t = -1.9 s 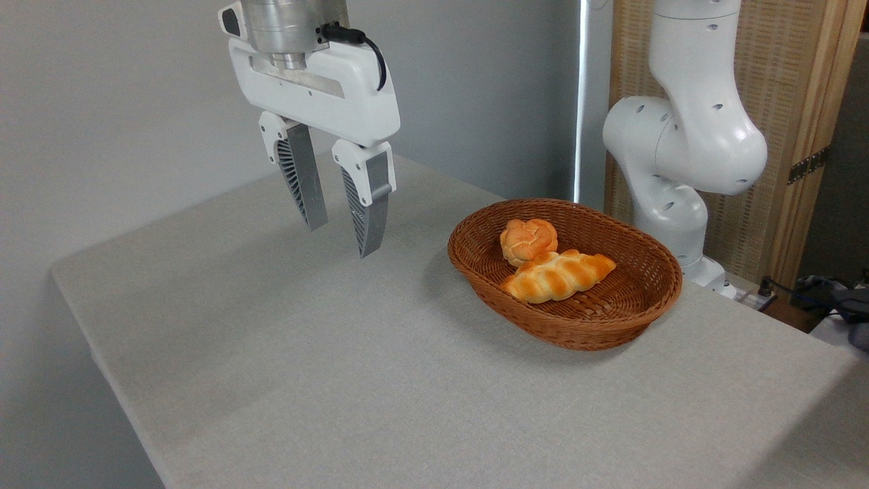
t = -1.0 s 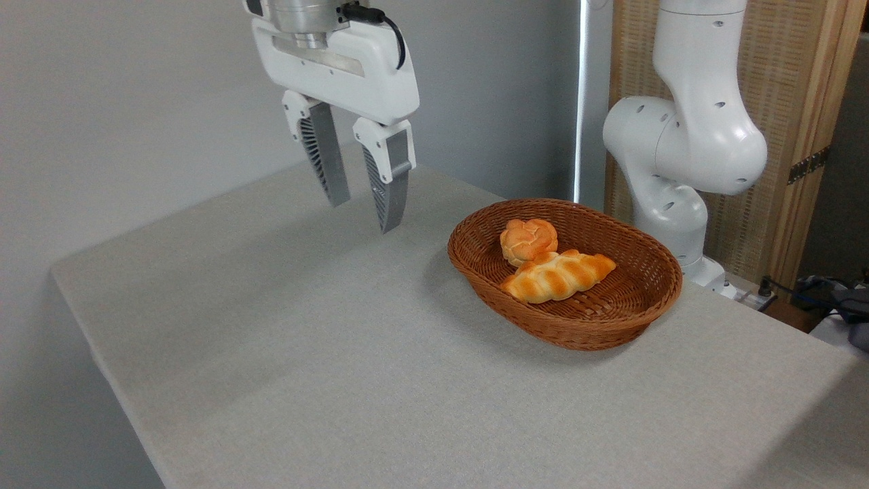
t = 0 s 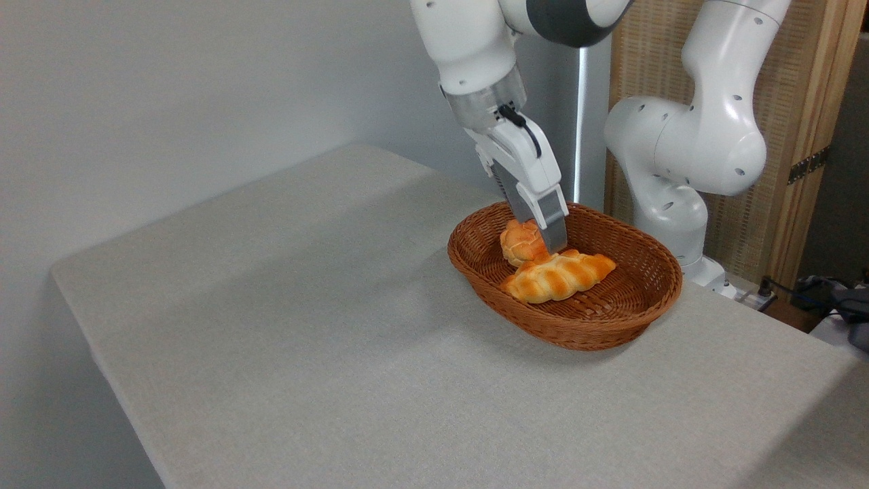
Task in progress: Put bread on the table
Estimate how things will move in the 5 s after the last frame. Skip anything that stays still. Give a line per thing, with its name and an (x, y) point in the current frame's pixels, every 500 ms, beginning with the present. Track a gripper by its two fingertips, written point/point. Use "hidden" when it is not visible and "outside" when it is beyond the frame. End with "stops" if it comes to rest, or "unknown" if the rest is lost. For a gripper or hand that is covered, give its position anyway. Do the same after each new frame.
white robot gripper with grey fingers: (527, 224)/(558, 250) (550, 253)/(578, 280) (557, 262)/(582, 291) (547, 259)/(566, 288) (542, 261)/(558, 289) (540, 269)/(554, 300) (543, 269)/(554, 297) (546, 268)/(553, 295) (555, 266)/(557, 296) (555, 266)/(557, 296) (547, 251)/(547, 280)

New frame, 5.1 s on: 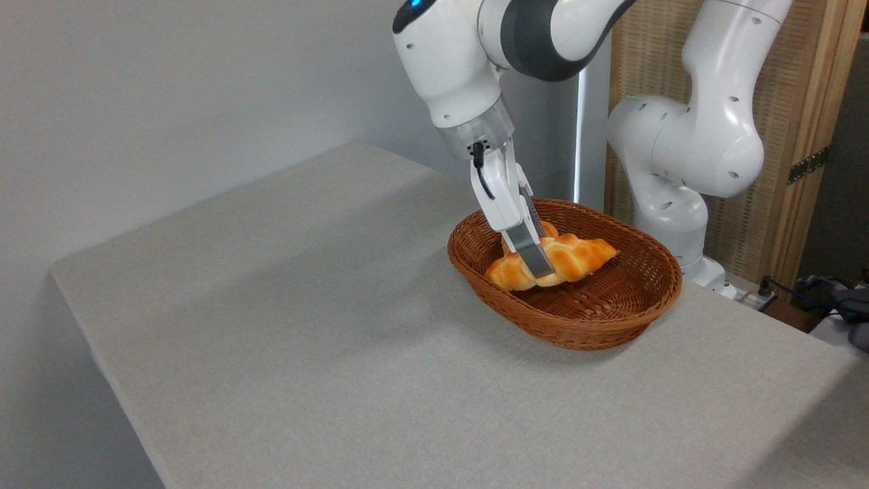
long braided bread: (550, 262) (545, 257) (549, 259) (535, 240) (492, 228) (392, 284) (335, 330) (324, 330) (314, 349) stops
white robot gripper with grey fingers: (545, 247)/(545, 276) (538, 243)/(536, 272) (543, 242)/(539, 273) (532, 224)/(523, 254) (494, 213)/(483, 242) (391, 268)/(394, 295) (330, 312)/(345, 342) (315, 306)/(339, 342) (303, 300)/(333, 342) (313, 271)/(353, 308) (323, 246)/(370, 278)

